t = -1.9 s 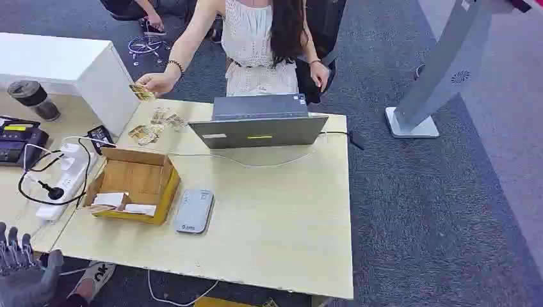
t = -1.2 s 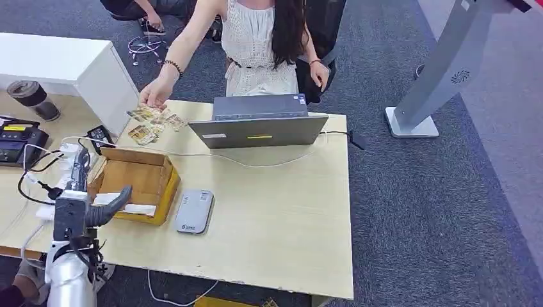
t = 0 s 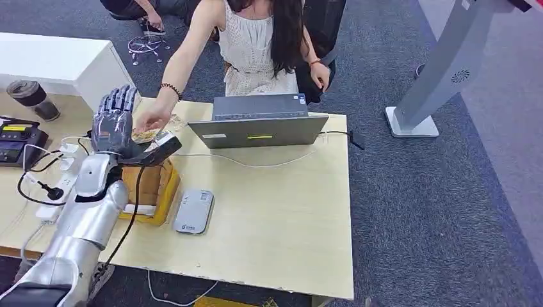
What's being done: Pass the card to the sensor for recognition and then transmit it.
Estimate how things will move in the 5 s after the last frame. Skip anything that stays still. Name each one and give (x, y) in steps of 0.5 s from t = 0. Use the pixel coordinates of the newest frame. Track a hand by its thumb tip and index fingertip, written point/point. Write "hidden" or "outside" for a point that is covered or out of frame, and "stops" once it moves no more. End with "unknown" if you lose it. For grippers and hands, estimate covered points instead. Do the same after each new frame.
gold card: (144, 135) (142, 128) (141, 126) (140, 125) (139, 123) hidden hidden hidden hidden (192, 164) (193, 167)
gray laptop: (259, 122) (259, 122) (259, 122) (259, 122) (259, 122) (259, 122) (259, 122) (259, 122) (259, 122) (274, 107) (281, 79)
black adapter: (356, 141) (356, 141) (356, 141) (356, 141) (356, 141) (356, 141) (356, 141) (356, 141) (356, 141) (356, 139) (346, 115)
robot hand: (148, 144)/(134, 87) (142, 138)/(139, 82) (140, 136)/(141, 81) (140, 133)/(141, 89) (142, 126)/(141, 107) (144, 126)/(144, 111) (146, 128)/(146, 114) (146, 128)/(147, 114) (146, 128)/(147, 114) (185, 161)/(189, 147) (197, 170)/(202, 157)
human hand on the left: (146, 128)/(138, 131) (142, 118)/(138, 122) (141, 114)/(138, 118) (141, 113)/(138, 118) (143, 111)/(136, 114) (154, 117)/(149, 119) (175, 118)/(166, 125) (180, 118)/(170, 126) (196, 107)/(189, 116) (229, 91)/(221, 98) (236, 66)/(231, 72)
human hand on the right: (319, 85)/(325, 90) (319, 85)/(325, 89) (319, 85)/(325, 89) (319, 85)/(325, 90) (319, 85)/(325, 91) (309, 70)/(314, 74) (272, 14)/(271, 12) (267, 4)/(266, 0) (311, 60)/(313, 66) (313, 79)/(322, 89) (311, 56)/(319, 63)

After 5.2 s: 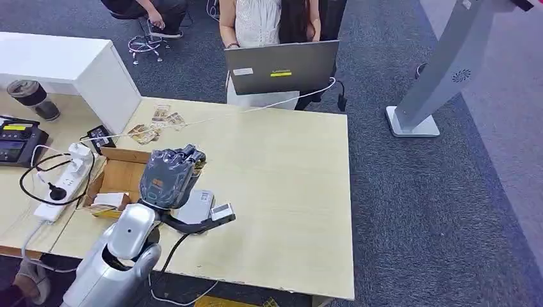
gold card: (194, 169) (195, 177) (195, 185) hidden hidden hidden hidden hidden (150, 106) (136, 96) (125, 89)
gray laptop: (282, 68) (262, 77) (256, 111) (260, 120) (265, 123) (255, 111) (260, 120) stops
black adapter: (342, 103) (336, 109) (325, 107) (328, 107) (333, 109) (337, 112) (335, 109) (338, 111) stops
robot hand: (199, 171)/(203, 158) (198, 181)/(203, 169) (199, 190)/(203, 177) (197, 199)/(200, 187) (193, 209)/(196, 197) (193, 209)/(195, 196) (193, 209)/(195, 196) (171, 153)/(173, 137) (150, 113)/(153, 95) (135, 103)/(137, 87) (123, 95)/(124, 80)
human hand on the left: (237, 54)/(233, 61) (228, 59)/(223, 66) (222, 95)/(213, 101) (223, 106)/(213, 111) (226, 109)/(215, 114) (223, 98)/(214, 103) (225, 105)/(215, 110) (211, 100)/(201, 104) (190, 94)/(183, 98) (155, 88)/(154, 93) (128, 83)/(131, 90)
human hand on the right: (311, 44)/(318, 50) (307, 57)/(314, 63) (300, 92)/(309, 99) (302, 100)/(311, 107) (305, 100)/(315, 108) (302, 92)/(311, 100) (303, 98)/(312, 107) (306, 95)/(314, 103) (305, 92)/(311, 99) (296, 87)/(300, 92) (288, 82)/(292, 87)

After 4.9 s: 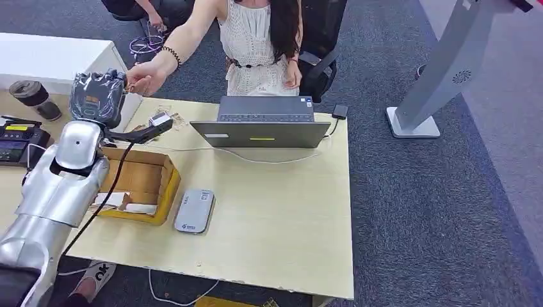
gold card: (125, 88) (125, 91) (126, 92) (126, 92) (126, 92) hidden (156, 102) (166, 113) (167, 119) stops
gray laptop: (262, 123) (262, 123) (262, 123) (262, 123) (262, 123) (262, 123) (262, 123) (262, 123) (262, 119) (260, 99) (256, 96)
robot hand: (123, 95)/(124, 80) (124, 97)/(124, 82) (124, 98)/(124, 83) (124, 98)/(124, 83) (130, 105)/(130, 81) (144, 121)/(146, 77) (150, 126)/(151, 76) (150, 126)/(153, 75) (153, 137)/(155, 86) (167, 193)/(168, 145) (170, 228)/(172, 180)
human hand on the left: (128, 82)/(131, 90) (128, 85)/(132, 92) (128, 86)/(132, 94) (128, 87)/(132, 94) (130, 84)/(134, 92) (136, 76)/(140, 87) (155, 91)/(156, 97) (171, 100)/(163, 101) (196, 92)/(187, 94) (219, 77)/(212, 81) (228, 78)/(221, 83)
human hand on the right: (288, 82)/(292, 87) (287, 82)/(291, 87) (287, 81)/(291, 87) (286, 81)/(291, 87) (286, 82)/(290, 87) (286, 82)/(289, 87) (285, 82)/(288, 88) (287, 83)/(291, 89) (306, 81)/(314, 91) (304, 75)/(310, 82) (302, 78)/(310, 85)

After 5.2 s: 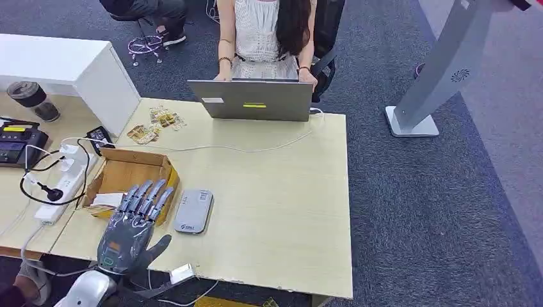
gray laptop: (255, 99) (260, 111) (258, 123) (255, 126) stops
yellow cardboard box: (132, 186) (132, 186) (132, 186) (132, 186) (132, 186) (132, 186) (132, 186) (130, 193) (129, 199) stops
gold card: (102, 209) (102, 209) (102, 209) hidden hidden hidden hidden hidden (134, 223) (134, 223) (138, 208)
robot hand: (168, 237)/(171, 188) (158, 243)/(161, 194) (152, 242)/(154, 193) (145, 232)/(143, 184) (138, 232)/(134, 185) (131, 232)/(124, 184) (131, 232)/(124, 184) (129, 228)/(128, 198) (127, 224)/(132, 212) (127, 224)/(132, 212) (130, 207)/(134, 195)
human hand on the left: (228, 82)/(220, 87) (229, 98)/(217, 103) (223, 109)/(210, 114) (221, 113)/(208, 119) (225, 112)/(209, 119) (223, 109)/(209, 118) (212, 106)/(203, 116) (210, 106)/(202, 116) (208, 106)/(201, 115) stops
human hand on the right: (301, 82)/(311, 89) (305, 92)/(316, 101) (304, 103)/(313, 111) (301, 106)/(311, 114) (300, 106)/(311, 114) (302, 103)/(313, 112) (321, 87)/(326, 92) (319, 81)/(324, 86) (316, 76)/(322, 81) stops

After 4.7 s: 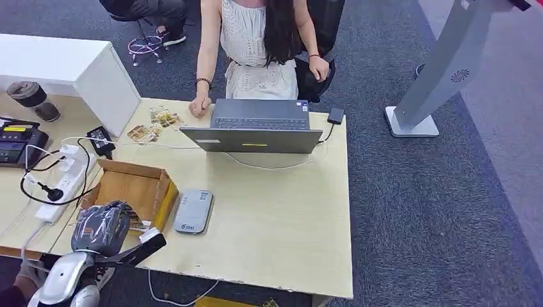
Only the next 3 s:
gold card: (134, 223) (140, 198) (147, 173) (155, 147) (143, 110) (136, 82) (137, 73)
robot hand: (127, 224)/(132, 212) (133, 196)/(134, 184) (139, 169)/(140, 157) (148, 143)/(150, 131) (133, 107)/(133, 92) (127, 92)/(126, 66) (132, 102)/(130, 62)
human hand on the left: (207, 105)/(200, 114) (203, 106)/(197, 114) (189, 109)/(179, 118) (158, 118)/(142, 126) (140, 107)/(129, 114) (129, 91)/(123, 98) (129, 77)/(124, 84)

